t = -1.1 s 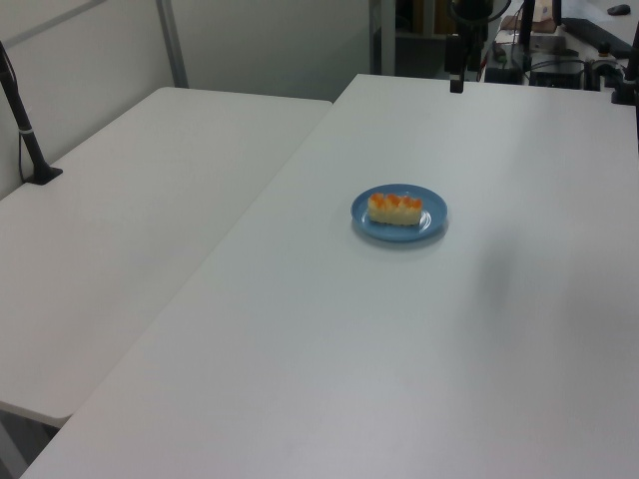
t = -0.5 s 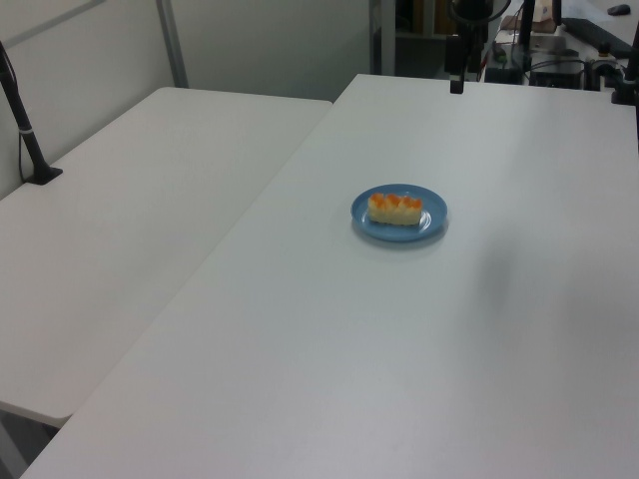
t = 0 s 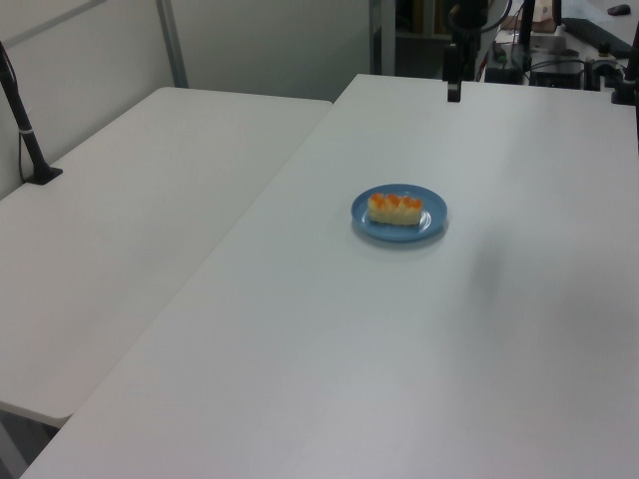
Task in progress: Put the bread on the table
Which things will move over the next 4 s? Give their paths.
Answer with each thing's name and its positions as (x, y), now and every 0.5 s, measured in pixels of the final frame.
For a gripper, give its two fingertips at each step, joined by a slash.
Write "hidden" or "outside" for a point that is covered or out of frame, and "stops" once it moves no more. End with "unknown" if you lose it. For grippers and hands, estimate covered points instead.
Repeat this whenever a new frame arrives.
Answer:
yellow bread with orange top: (395, 210) (395, 210) (395, 210) (394, 210) (399, 187) (420, 158) (429, 156) stops
gripper: (467, 82)/(455, 103) (429, 137)/(417, 159) (404, 183)/(393, 205) (399, 203)/(391, 221) (398, 192)/(394, 201) (432, 153)/(430, 161) (430, 147)/(427, 164) (416, 125)/(408, 147) (440, 97)/(423, 121)

